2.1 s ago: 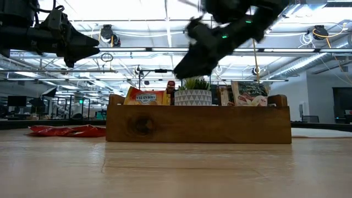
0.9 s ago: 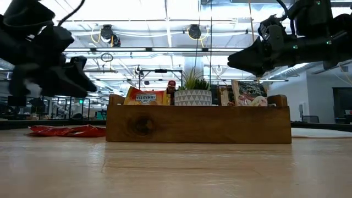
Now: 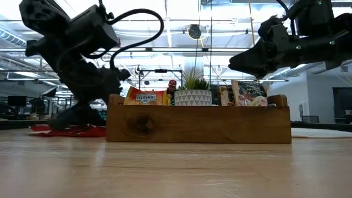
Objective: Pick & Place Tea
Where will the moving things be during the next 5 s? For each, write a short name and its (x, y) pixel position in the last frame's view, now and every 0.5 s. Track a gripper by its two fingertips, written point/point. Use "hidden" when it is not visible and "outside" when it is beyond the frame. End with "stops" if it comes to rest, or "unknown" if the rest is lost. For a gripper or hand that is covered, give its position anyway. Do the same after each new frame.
brown tea packet: hidden hidden hidden (154, 28) (160, 31) (158, 41) (160, 40) (163, 36) (163, 34) (178, 21) (220, 58)
robot's left gripper: (119, 125)/(107, 136) (114, 134)/(109, 137) (124, 102)/(123, 102) (142, 15)/(142, 15) (148, 36)/(148, 36) (144, 41)/(144, 41) (149, 47)/(149, 47) (152, 40)/(152, 40) (154, 41)/(154, 40) (154, 47)/(151, 45) (154, 58)/(152, 56)
robot's right gripper: (228, 60)/(227, 65) (229, 59)/(227, 63) (228, 58)/(227, 63) (214, 51)/(213, 56) (173, 30)/(170, 37) (175, 29)/(171, 37) (175, 28)/(171, 35) (173, 32)/(171, 37) (169, 25)/(169, 25) (188, 10)/(188, 10) (248, 5)/(248, 5)

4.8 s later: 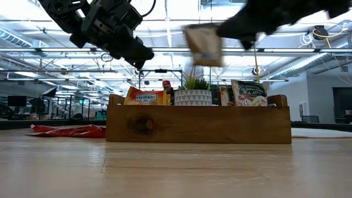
brown tea packet: (205, 45) (243, 76) (237, 82) (245, 91) (249, 92) (247, 97) (245, 101) (244, 103) stops
robot's left gripper: (153, 54)/(151, 52) (155, 60)/(154, 58) (155, 60)/(154, 58) (155, 60)/(154, 58) (155, 60)/(154, 58) (155, 60)/(154, 58) (155, 60)/(154, 59) (148, 76)/(147, 75) (112, 116)/(111, 118) (115, 131)/(117, 135) (111, 139)/(113, 141)
robot's right gripper: (214, 30)/(214, 30) (251, 57)/(251, 57) (247, 68)/(247, 68) (258, 83)/(258, 83) (262, 83)/(262, 83) (259, 100)/(259, 100) (258, 96)/(257, 97) (243, 7)/(236, 23) (219, 27)/(217, 33) (215, 35)/(214, 40) (216, 35)/(214, 40)

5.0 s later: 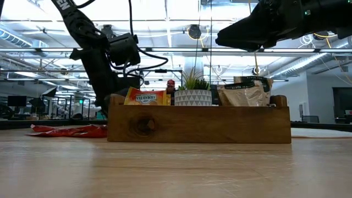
red strawberry tea packet: (76, 130) (68, 130) (62, 130) (62, 130) (58, 129) (54, 128) (70, 129) (84, 129) (104, 123) (123, 99) (143, 71)
robot's left gripper: (111, 139)/(113, 141) (93, 128)/(92, 131) (74, 115)/(66, 119) (55, 116)/(37, 121) (49, 120)/(33, 128) (63, 125)/(48, 135) (69, 123)/(57, 134) (80, 131)/(73, 140) (85, 134)/(85, 134) (113, 86)/(113, 86) (133, 56)/(133, 56)
robot's right gripper: (216, 35)/(214, 40) (216, 37)/(215, 42) (218, 42)/(216, 47) (219, 48)/(217, 51) (219, 47)/(217, 50) (219, 47)/(217, 50) (219, 47)/(217, 51) (219, 48)/(217, 51) (219, 47)/(217, 51) (217, 47)/(216, 51) (192, 53)/(190, 63)

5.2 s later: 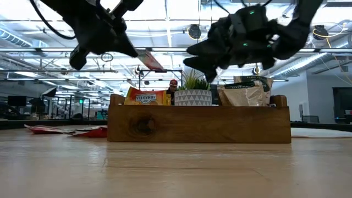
red strawberry tea packet: (151, 61) (152, 68) (155, 62) (157, 63) (158, 64) (177, 61) (187, 77) (189, 97) (202, 108) stops
robot's left gripper: (138, 55)/(138, 55) (144, 59)/(144, 59) (141, 56)/(141, 56) (143, 58)/(143, 58) (143, 59)/(143, 59) (133, 65)/(132, 68) (145, 67)/(144, 68) (145, 51)/(145, 51) (144, 57)/(144, 57) (138, 64)/(138, 64) (137, 68)/(136, 69)
robot's right gripper: (185, 50)/(182, 60) (162, 49)/(158, 61) (157, 47)/(153, 59) (156, 44)/(151, 56) (148, 44)/(147, 45) (165, 42)/(165, 42) (181, 58)/(181, 58) (179, 81)/(179, 81) (177, 65)/(182, 65) (196, 61)/(198, 69) (202, 93)/(203, 97)

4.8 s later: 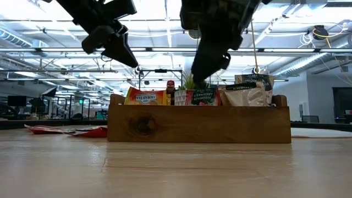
red strawberry tea packet: (202, 108) (201, 114) (199, 119) (196, 121) (193, 117) hidden hidden hidden hidden (196, 117) (196, 117)
robot's right gripper: (193, 78)/(195, 85) (203, 89)/(204, 93) (194, 100)/(195, 105) (192, 100)/(192, 104) (187, 93)/(186, 102) (190, 87)/(188, 94) (191, 84)/(191, 84) (196, 124)/(196, 124) (196, 145)/(196, 145) (190, 124)/(190, 124) (186, 105)/(186, 105)

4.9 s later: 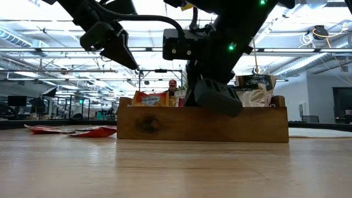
brown tea packet: (246, 105) (246, 105) (248, 104) (251, 105) stops
red strawberry tea packet: (196, 117) (196, 117) (197, 117) (200, 112) (199, 109) (195, 108) stops
robot's left gripper: (139, 68)/(138, 68) (138, 68)/(138, 69) (138, 68)/(138, 69) (138, 69)/(138, 69) (138, 69)/(138, 69) (138, 69)/(138, 69) (122, 86)/(121, 87) (134, 107)/(124, 121) (140, 123)/(130, 136) (143, 107)/(140, 110) (161, 117)/(163, 117)
robot's right gripper: (187, 110)/(187, 110) (181, 84)/(181, 84) (200, 120)/(200, 120) (209, 139)/(209, 139) (205, 137)/(205, 137) (193, 108)/(193, 108) (195, 58)/(195, 58) (212, 35)/(212, 35) (217, 39)/(217, 39) (219, 42)/(219, 42) (221, 49)/(221, 49)

